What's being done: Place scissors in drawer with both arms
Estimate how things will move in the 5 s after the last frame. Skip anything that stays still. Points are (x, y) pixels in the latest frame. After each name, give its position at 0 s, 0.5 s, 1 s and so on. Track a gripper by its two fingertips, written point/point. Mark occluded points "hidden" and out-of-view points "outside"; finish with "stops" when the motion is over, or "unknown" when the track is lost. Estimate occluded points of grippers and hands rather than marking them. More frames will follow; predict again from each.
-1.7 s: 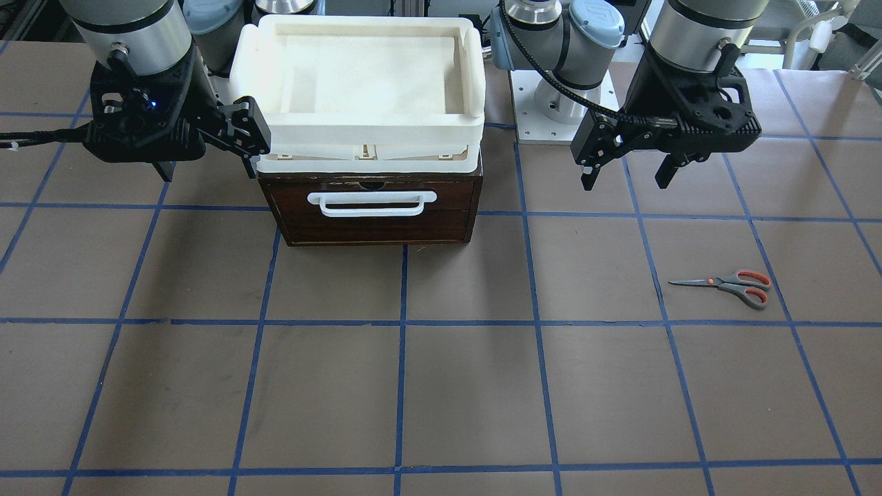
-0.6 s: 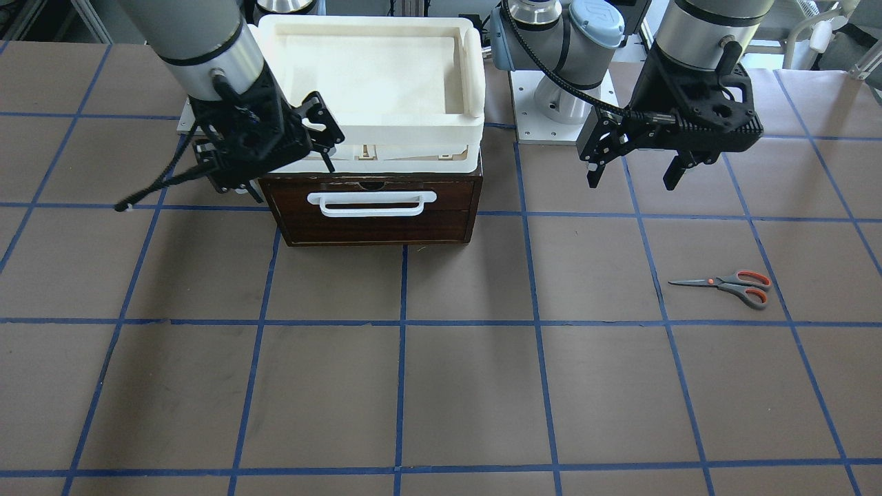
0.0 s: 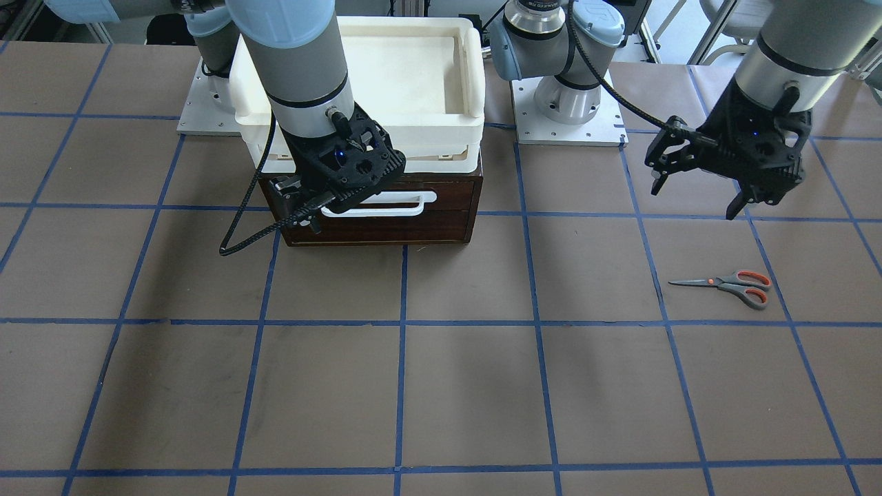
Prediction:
scissors with orange-grey handles: (730, 285) (730, 285) (730, 285) (730, 285) (730, 285) (730, 285) (730, 285) (736, 287) (750, 291) (765, 296) (778, 287)
robot's left gripper: (722, 214)/(654, 192) (739, 237)/(687, 206) (762, 260)/(730, 216) (754, 303)/(737, 258) (738, 301)/(728, 260) (733, 296)/(724, 257) (729, 295)/(722, 265) (724, 296)/(719, 275) (733, 296)/(728, 282) (758, 304)/(753, 291) (780, 299)/(772, 284)
robot's right gripper: (374, 191)/(319, 225) (359, 202)/(308, 239) (351, 191)/(325, 241) (346, 211)/(346, 264) (364, 223)/(370, 275) (372, 221)/(375, 273) (375, 218)/(376, 272) (373, 212)/(373, 265) (372, 208)/(370, 261) stops

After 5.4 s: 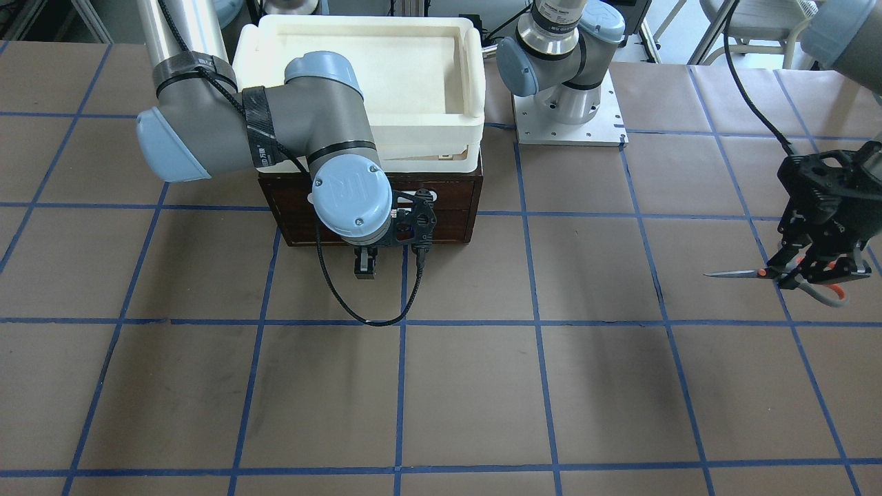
scissors with orange-grey handles: (788, 278) (704, 254) (648, 234) (648, 221) (648, 208) (648, 203) (648, 204) (648, 204) (613, 205) (547, 207) (482, 208)
wooden drawer with white handle: (372, 179) (372, 183) (372, 190) (371, 201) (370, 212) (369, 222) (368, 230) (367, 238) stops
robot's left gripper: (778, 287)/(768, 269) (684, 279)/(676, 259) (639, 236)/(631, 216) (636, 216)/(628, 196) (641, 209)/(634, 189) (640, 210)/(633, 190) (640, 211)/(632, 191) (639, 211)/(632, 192) (636, 213)/(628, 193) (582, 212)/(576, 192) (487, 215)/(483, 196)
robot's right gripper: (371, 208)/(368, 259) (373, 219)/(371, 270) (375, 233)/(374, 284) (376, 249)/(377, 301) (370, 268)/(371, 322) (371, 286)/(371, 341) (368, 297)/(370, 353) (363, 308)/(366, 366) (360, 315)/(365, 373) (354, 317)/(357, 376) (231, 289)/(212, 359)

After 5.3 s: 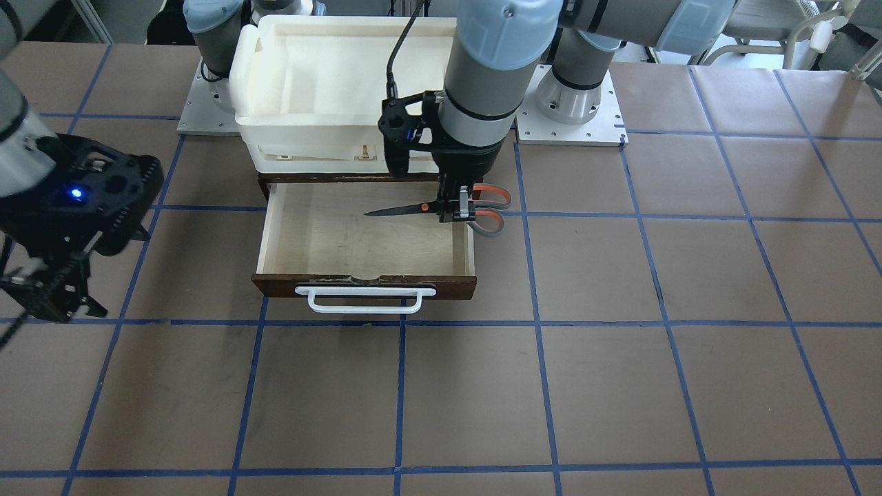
scissors with orange-grey handles: (449, 209) (420, 218) (392, 227) (378, 233) (377, 236) stops
robot's left gripper: (448, 218)/(445, 199) (395, 237)/(393, 218) (377, 238)/(376, 220) (375, 240)/(374, 222) (371, 241)/(371, 223) (367, 242)/(365, 207) (367, 238)/(358, 186) (436, 256)/(396, 213) (560, 241)/(493, 215) (608, 176)/(537, 164) (638, 165)/(566, 157)
robot's right gripper: (151, 247)/(114, 317) (99, 187)/(38, 248) (158, 184)/(90, 235) (172, 185)/(104, 235) (176, 186)/(107, 235) (178, 188)/(108, 237) (177, 188)/(107, 237) (178, 188)/(108, 236) (208, 185)/(132, 224) (234, 192)/(151, 207) (218, 198)/(133, 204)

